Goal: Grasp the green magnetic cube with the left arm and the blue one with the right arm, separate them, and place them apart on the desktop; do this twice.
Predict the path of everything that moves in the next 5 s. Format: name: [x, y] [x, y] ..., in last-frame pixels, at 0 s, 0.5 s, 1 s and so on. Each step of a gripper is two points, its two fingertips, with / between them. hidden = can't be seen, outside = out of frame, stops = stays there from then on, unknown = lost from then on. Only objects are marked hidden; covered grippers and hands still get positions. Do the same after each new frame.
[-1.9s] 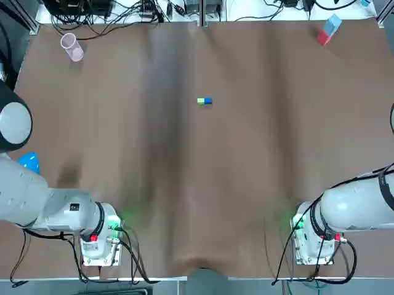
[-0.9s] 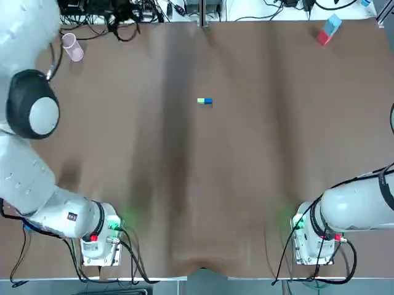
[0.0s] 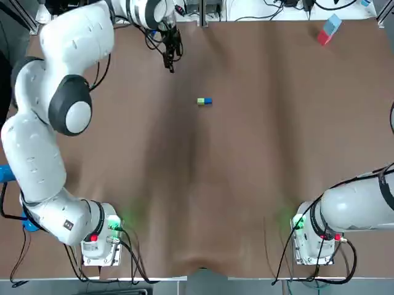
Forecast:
left gripper: [172, 73]/[171, 64] [180, 84]/[178, 75] [183, 97]/[183, 88] [191, 104]/[191, 95] [196, 109]/[196, 99] [196, 110]/[196, 99] [197, 111]/[197, 100] [198, 109]/[198, 100] stops
right gripper: outside outside [287, 28]/[288, 20] [268, 41]/[268, 33] [253, 55]/[253, 46] [244, 71]/[244, 63] [235, 88]/[235, 79] [223, 97]/[224, 88] [212, 105]/[213, 96] [207, 110]/[207, 100] [205, 111]/[206, 101]

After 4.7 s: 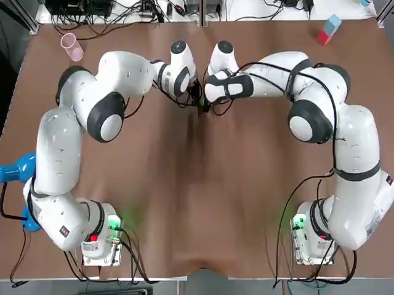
left gripper: [198, 107]/[198, 100] [198, 107]/[198, 100] [198, 106]/[198, 99] [192, 97]/[192, 90] [179, 75]/[179, 69] [166, 57]/[166, 50] [165, 53]/[165, 46] [173, 63]/[173, 54] [187, 89]/[187, 79] [196, 105]/[196, 96] [199, 111]/[199, 100]

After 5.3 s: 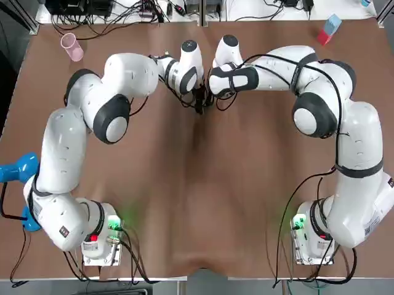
green magnetic cube: hidden hidden hidden [192, 103] [178, 117] [167, 153] [163, 185] [167, 205] stops
left gripper: [201, 114]/[201, 103] [200, 112]/[200, 103] [198, 110]/[198, 102] [191, 107]/[191, 100] [176, 119]/[178, 113] [165, 155]/[167, 149] [156, 167]/[158, 161] [152, 137]/[153, 129] [160, 90]/[159, 81] [185, 91]/[185, 82] [205, 104]/[205, 95]
right gripper: [209, 106]/[209, 100] [209, 105]/[210, 99] [209, 105]/[210, 99] [210, 104]/[210, 98] [215, 99]/[216, 92] [228, 89]/[229, 81] [236, 85]/[237, 77] [237, 88]/[238, 80] [237, 88]/[238, 80] [234, 89]/[235, 81] [230, 92]/[231, 84]

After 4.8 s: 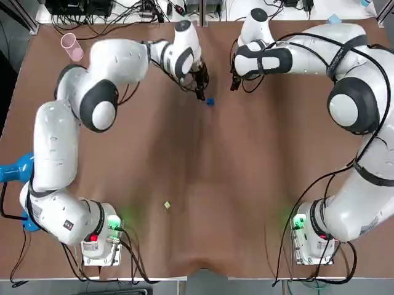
blue magnetic cube: [209, 101] [209, 101] [209, 101] [209, 102] [209, 102] [207, 93] [209, 94] [209, 94] hidden hidden hidden
blue magnetic cube: [212, 101] [212, 101] [212, 101] [212, 102] [212, 102] [211, 93] [213, 95] hidden hidden hidden hidden
left gripper: [203, 101]/[203, 92] [207, 109]/[207, 99] [206, 111]/[207, 100] [206, 109]/[207, 100] [207, 106]/[207, 100] [206, 97]/[206, 91] stops
right gripper: [232, 90]/[233, 82] [227, 95]/[228, 87] [220, 100]/[221, 92] [219, 101]/[220, 93] [219, 101]/[220, 92] [218, 102]/[219, 93] [214, 103]/[215, 93] [212, 103]/[214, 93] [213, 100]/[214, 93] [217, 95]/[217, 89] [223, 94]/[223, 88]

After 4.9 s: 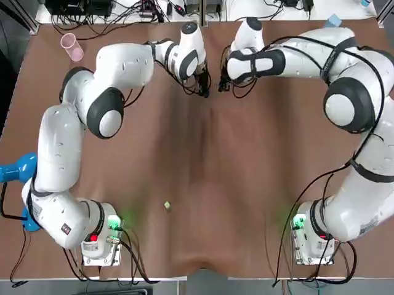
blue magnetic cube: hidden [231, 103] [235, 130] [232, 154] [233, 162] [235, 169] [235, 174] stops
left gripper: [206, 98]/[206, 92] [209, 105]/[210, 99] [214, 116]/[214, 110] [203, 107]/[203, 98] [175, 82]/[174, 73] [147, 56]/[146, 48] [130, 41]/[129, 33] outside outside outside outside
right gripper: [220, 92]/[221, 86] [232, 107]/[232, 100] [236, 133]/[234, 127] [233, 156]/[231, 150] [234, 164]/[232, 158] [234, 172]/[232, 166] [231, 169]/[230, 163] [223, 151]/[222, 143] [218, 124]/[217, 115] [211, 121]/[210, 112] [213, 122]/[211, 113]

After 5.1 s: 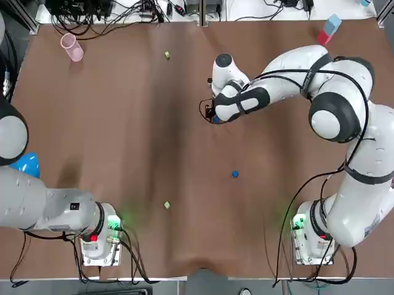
blue magnetic cube: [216, 119] [216, 119] [217, 113] [222, 80] [225, 60] hidden hidden hidden hidden [223, 57] [223, 57]
right gripper: [213, 122]/[211, 113] [214, 122]/[214, 116] [216, 116]/[215, 110] [221, 83]/[220, 77] [224, 60]/[223, 55] [225, 54]/[224, 48] [226, 54]/[225, 48] [224, 59]/[223, 52] [226, 50]/[225, 41] [232, 24]/[230, 16] outside

